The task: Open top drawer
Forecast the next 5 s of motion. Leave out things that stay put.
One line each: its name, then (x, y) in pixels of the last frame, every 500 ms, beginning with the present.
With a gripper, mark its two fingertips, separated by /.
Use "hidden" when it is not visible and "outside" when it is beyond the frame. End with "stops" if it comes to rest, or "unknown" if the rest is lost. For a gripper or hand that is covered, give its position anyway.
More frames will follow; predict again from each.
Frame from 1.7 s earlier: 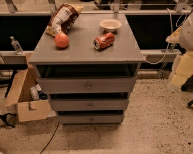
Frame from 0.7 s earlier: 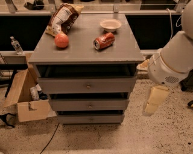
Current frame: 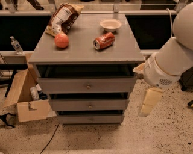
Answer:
robot gripper: (133, 70)/(142, 115) (121, 74)/(126, 114) (112, 71)/(113, 106) (110, 72)/(112, 106) (108, 72)/(112, 105) (107, 72)/(111, 102) (108, 72)/(112, 100) (110, 72)/(113, 99) (112, 73)/(114, 98) (114, 79)/(115, 91) (115, 81)/(115, 87)

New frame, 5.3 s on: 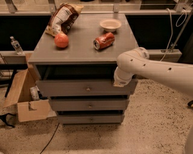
gray wooden drawer: (87, 81) (87, 82) (87, 82) (87, 82) (87, 82) (87, 82) (87, 82) (87, 83) (87, 85) (87, 86) (87, 87)
robot gripper: (115, 81)/(115, 86) (115, 81)/(115, 87) (115, 81)/(115, 88) (115, 76)/(116, 97) (114, 73)/(116, 101) (113, 75)/(115, 100) (113, 77)/(114, 100) (113, 82)/(113, 94) (113, 85)/(114, 95) (114, 87)/(114, 98) (114, 90)/(115, 100)

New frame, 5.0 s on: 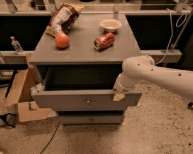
gray wooden drawer: (87, 87) (87, 88) (87, 89) (86, 91) (86, 92) (86, 92) (86, 92) (86, 91) (86, 91) (86, 92) (86, 94)
robot gripper: (114, 90)/(115, 100) (114, 91)/(114, 101) (114, 92)/(115, 103) (114, 94)/(115, 106) (114, 97)/(115, 109) (115, 97)/(115, 109) (115, 97)/(115, 109) (115, 93)/(116, 111) (114, 91)/(117, 117) (115, 92)/(118, 121) (116, 100)/(118, 118)

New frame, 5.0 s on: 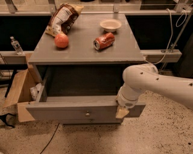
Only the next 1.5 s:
gray wooden drawer: (86, 94) (86, 96) (86, 98) (86, 100)
robot gripper: (116, 100)/(118, 118) (118, 99)/(121, 124) (120, 99)/(123, 130) (122, 99)/(125, 134)

